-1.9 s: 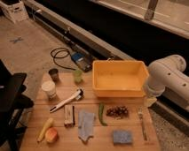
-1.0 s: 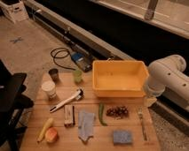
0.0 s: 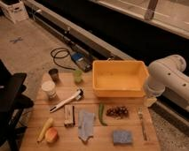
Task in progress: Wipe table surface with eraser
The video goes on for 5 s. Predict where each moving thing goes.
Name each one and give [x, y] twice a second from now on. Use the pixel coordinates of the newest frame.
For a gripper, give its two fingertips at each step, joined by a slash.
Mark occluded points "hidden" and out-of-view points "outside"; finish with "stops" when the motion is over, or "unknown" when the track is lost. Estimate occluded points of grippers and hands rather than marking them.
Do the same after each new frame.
robot's right gripper: [146, 107]/[142, 90] [144, 105]/[137, 88] [127, 103]/[115, 87] [116, 104]/[102, 91] [116, 101]/[101, 88] [101, 100]/[84, 92] [87, 100]/[69, 95] [83, 101]/[66, 96] [79, 105]/[62, 101] [74, 110]/[56, 108] [73, 114]/[56, 111]

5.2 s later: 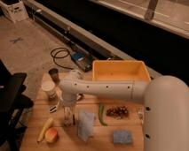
whiteboard eraser: [69, 116] [69, 116] [69, 116] [69, 117] [68, 118] [70, 119] [72, 113] [65, 113] [62, 119] [69, 120] [72, 114]
robot's right gripper: [73, 114]/[56, 111] [75, 115]/[58, 112] [75, 115]/[58, 113] [71, 117]/[62, 115] [67, 118]/[66, 118] [69, 119]/[68, 118] [71, 112]/[70, 111] [62, 111]/[61, 111] [60, 120]/[59, 120] [70, 121]/[69, 120] [72, 113]/[71, 112]

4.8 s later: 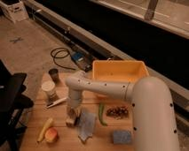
whiteboard eraser: [73, 116] [70, 112] [64, 113] [65, 120] [69, 116] [73, 110] [65, 112] [61, 115] [65, 122] [75, 114] [67, 112]
robot's right gripper: [72, 116]/[71, 115] [70, 111]/[68, 111] [63, 112]/[62, 112] [62, 119]/[61, 119] [72, 120]/[71, 119] [72, 108]/[71, 108] [64, 108]/[63, 107] [59, 115]/[58, 115] [65, 120]/[64, 120] [74, 112]/[73, 112] [66, 111]/[65, 110]

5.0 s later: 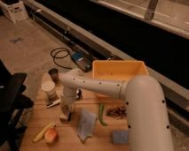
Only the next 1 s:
whiteboard eraser: [67, 112] [69, 114] [72, 116]
red-orange apple: [51, 136] [51, 138] [51, 141]
robot's right gripper: [66, 111]/[65, 110] [60, 119]/[59, 119] [70, 120]/[69, 120]

